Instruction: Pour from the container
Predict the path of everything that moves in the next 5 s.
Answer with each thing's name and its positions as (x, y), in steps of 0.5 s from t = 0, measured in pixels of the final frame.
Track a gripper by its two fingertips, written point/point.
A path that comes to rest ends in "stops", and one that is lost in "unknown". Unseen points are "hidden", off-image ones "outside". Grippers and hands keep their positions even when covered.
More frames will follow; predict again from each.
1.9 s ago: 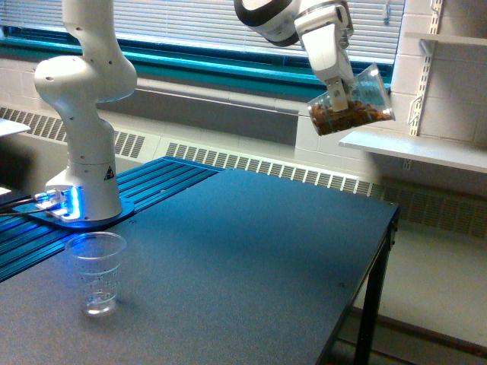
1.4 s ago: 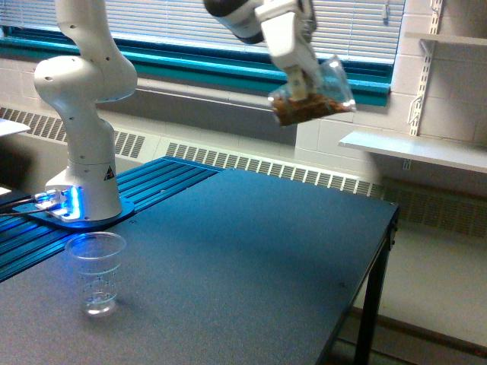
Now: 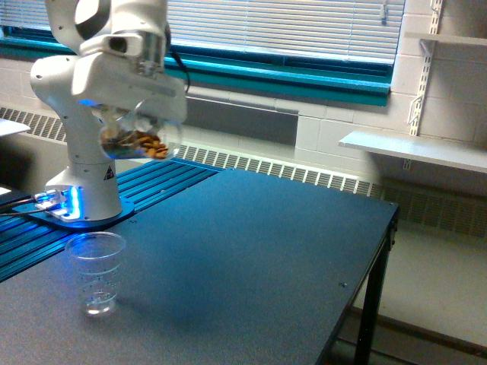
clear plastic cup: (139, 133) (117, 148) (95, 163) (78, 177) (72, 187) (74, 191) (79, 193) stops
brown almonds: (135, 144) (114, 157) (93, 170) (76, 182) (69, 192) (72, 197) (77, 200) (76, 201) (75, 201) (75, 203) (77, 207)
gripper: (135, 142)/(139, 143) (99, 159)/(104, 160) (80, 168)/(85, 169) (70, 180)/(75, 180) (61, 187)/(66, 188) (65, 190)/(69, 190) stops

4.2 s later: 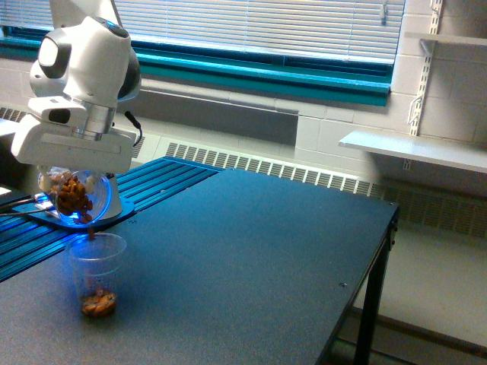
brown almonds: (73, 200) (77, 205) (77, 208) (84, 246) (90, 273) (95, 290) (97, 296) stops

